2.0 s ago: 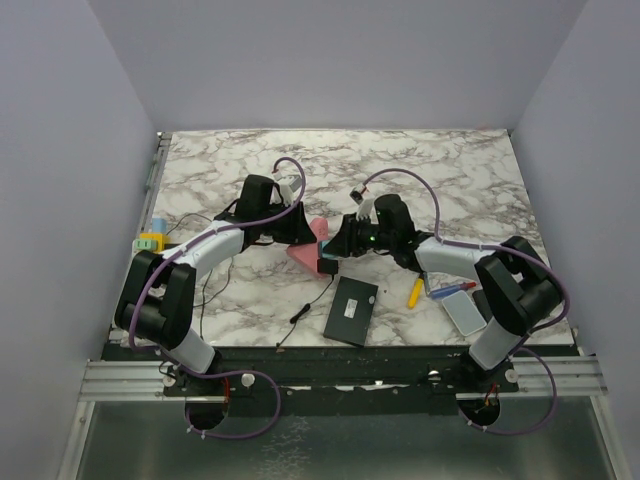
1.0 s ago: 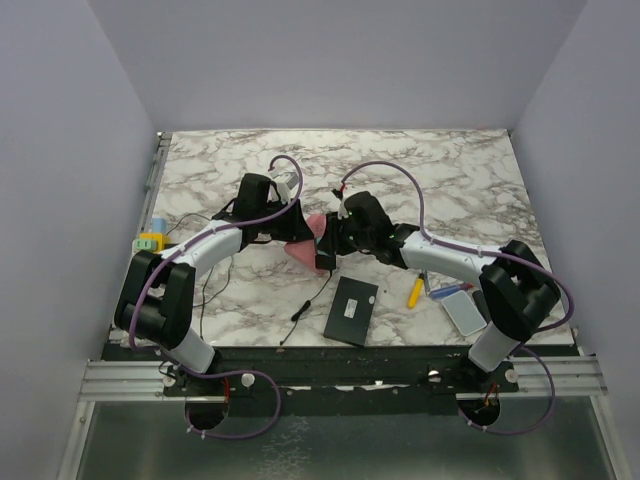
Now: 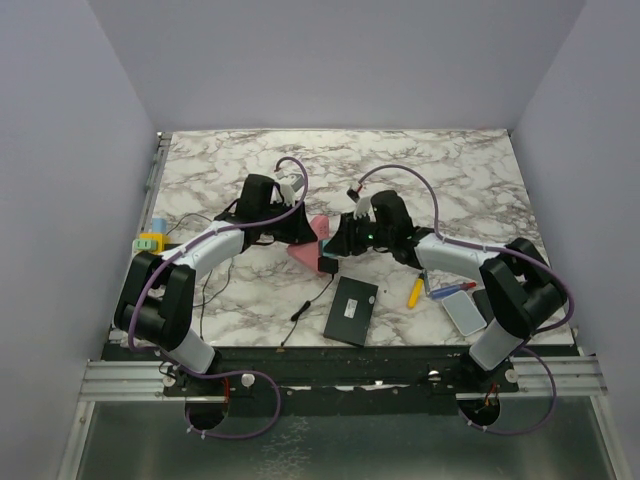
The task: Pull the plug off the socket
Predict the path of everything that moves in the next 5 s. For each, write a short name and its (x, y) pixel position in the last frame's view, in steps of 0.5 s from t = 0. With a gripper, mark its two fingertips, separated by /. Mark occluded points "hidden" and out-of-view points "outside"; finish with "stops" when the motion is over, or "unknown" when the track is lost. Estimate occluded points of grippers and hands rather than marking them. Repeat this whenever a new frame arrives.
teal plug: (328, 248) (332, 250) (332, 250) (328, 248) (325, 247) (326, 246) (329, 247) (334, 245) (356, 236) (409, 229) (420, 223)
robot's right gripper: (326, 249)/(331, 247) (329, 251)/(333, 248) (329, 249)/(334, 247) (326, 248)/(332, 246) (323, 246)/(331, 244) (321, 246)/(328, 244) (327, 249)/(332, 246) (329, 251)/(333, 248) (357, 224)/(363, 223) (422, 221)/(429, 224) (419, 220)/(425, 223)

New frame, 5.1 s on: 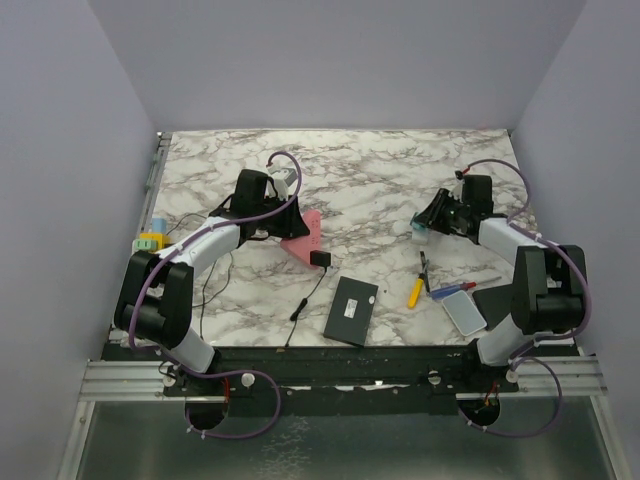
robot's right gripper: (418, 220)/(424, 223) (416, 219)/(422, 223) (416, 217)/(426, 221) (416, 218)/(431, 225) (421, 214)/(439, 221) (402, 218)/(420, 221) (343, 256)/(358, 251) (322, 263)/(337, 257) (315, 260)/(330, 254) (310, 263)/(323, 258) (311, 261)/(323, 259)

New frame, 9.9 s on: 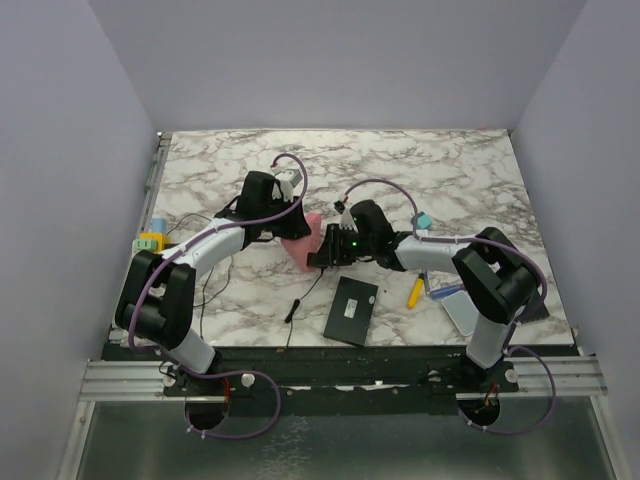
black plug with cord: (317, 260) (323, 264) (324, 263) (324, 262) (324, 261) (323, 259) (321, 257) (321, 257) (325, 256) (329, 256) (344, 231)
robot's right gripper: (312, 263)/(318, 263) (319, 266)/(324, 265) (321, 266)/(325, 265) (321, 265)/(325, 264) (322, 263)/(327, 263) (321, 261)/(326, 261) (318, 259)/(325, 259) (318, 260)/(325, 259) (321, 260)/(327, 260) (325, 260)/(330, 258) (337, 242)/(343, 241)

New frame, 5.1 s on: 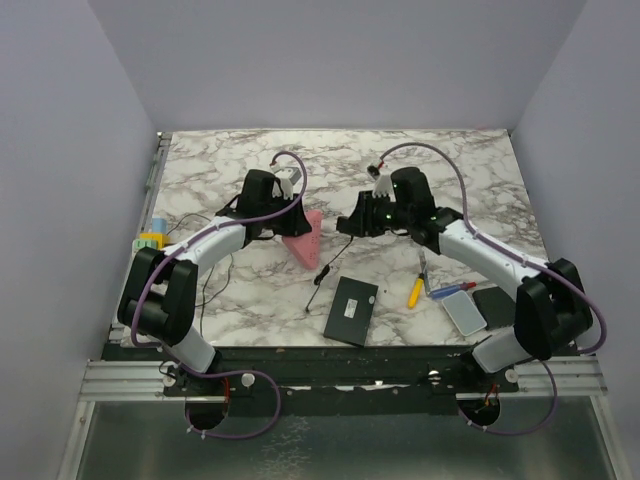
pink triangular socket: (303, 237) (299, 236) (300, 218) (299, 203) (295, 203) (289, 207) (284, 209) stops
black plug with cord: (347, 226) (407, 187) (421, 211) (419, 221) (407, 225) (396, 229) stops
robot's left gripper: (301, 227)/(309, 228) (297, 226)/(305, 227) (298, 210)/(306, 210) (296, 190)/(303, 189) (287, 193)/(297, 192) (275, 193)/(294, 194) (244, 190)/(274, 189) (203, 226)/(233, 211) (199, 255)/(225, 235) (209, 252)/(226, 239) (222, 245)/(223, 245)
robot's right gripper: (343, 228)/(349, 227) (401, 186)/(411, 185) (418, 216)/(427, 216) (413, 224)/(421, 225) (410, 227)/(425, 229) (409, 228)/(432, 233) (412, 222)/(437, 227) (412, 221)/(438, 225) (410, 221)/(435, 226) stops

